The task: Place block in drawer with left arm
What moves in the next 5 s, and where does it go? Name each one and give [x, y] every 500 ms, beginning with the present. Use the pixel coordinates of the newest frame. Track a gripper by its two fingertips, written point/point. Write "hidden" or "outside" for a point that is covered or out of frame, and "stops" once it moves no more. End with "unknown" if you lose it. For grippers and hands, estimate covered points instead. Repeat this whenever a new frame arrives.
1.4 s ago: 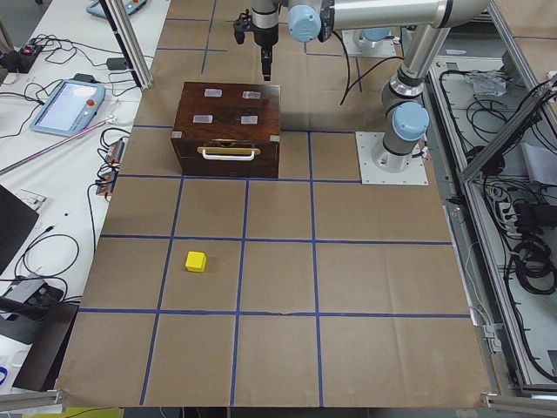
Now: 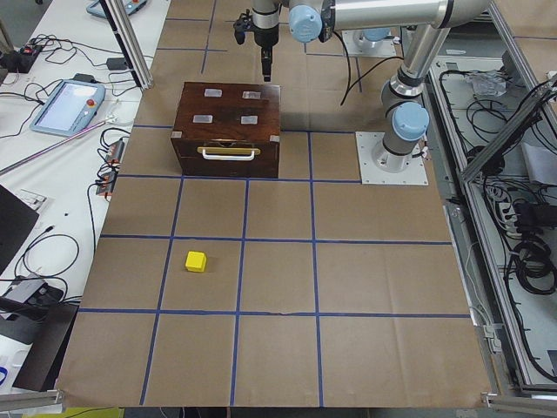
robot's left gripper: [267, 82]/[268, 64] [267, 83]/[268, 66] [263, 95]/[263, 77] [252, 136]/[254, 114] [235, 167]/[238, 142] [228, 176]/[229, 150] [226, 178]/[227, 153] stops

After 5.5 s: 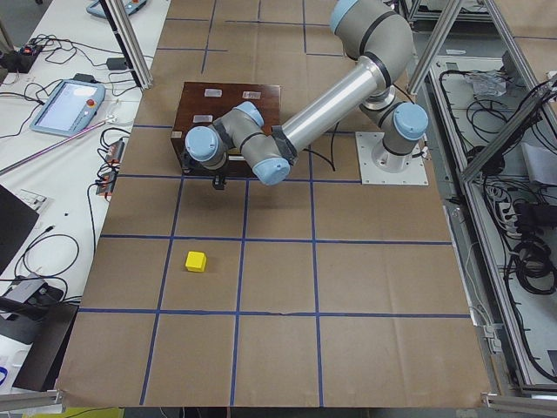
wooden drawer with white handle: [226, 143] [226, 147] [225, 151] [225, 155] [224, 161] [223, 166] [222, 171] stops
robot's left gripper: [224, 183]/[226, 159] [225, 188]/[226, 163] [225, 196]/[227, 171] [227, 206]/[229, 181] [226, 215]/[228, 189] [225, 222]/[228, 196] [222, 230]/[225, 204] [220, 234]/[224, 207] [210, 238]/[214, 210] [192, 259]/[198, 232] [188, 274]/[194, 248]

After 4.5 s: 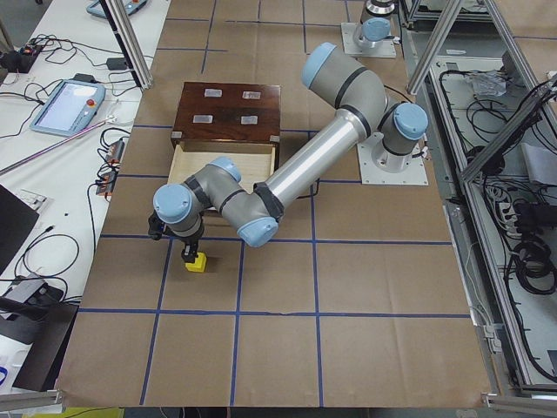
yellow block: [196, 261] [196, 261] [196, 261] [196, 261] [199, 256] [206, 239] [214, 209] [224, 170] [226, 171] stops
robot's left gripper: [192, 259]/[198, 232] [188, 274]/[194, 248] [188, 271]/[195, 246] [189, 273]/[196, 249] [192, 269]/[196, 255] [197, 254]/[202, 239] [215, 207]/[220, 191] [220, 179]/[223, 165] [222, 180]/[225, 167] stops

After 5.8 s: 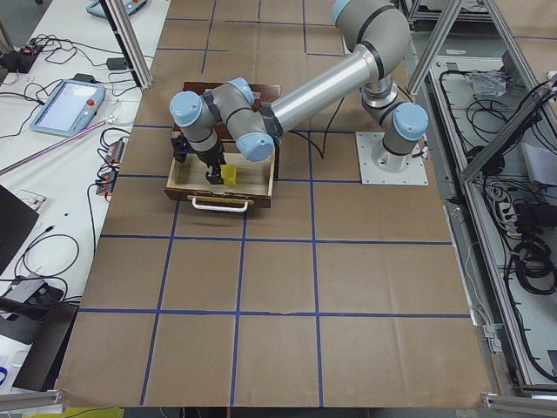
robot's left gripper: [221, 182]/[223, 166] [218, 173]/[220, 151] [230, 118]/[231, 98] [251, 83]/[252, 65] stops

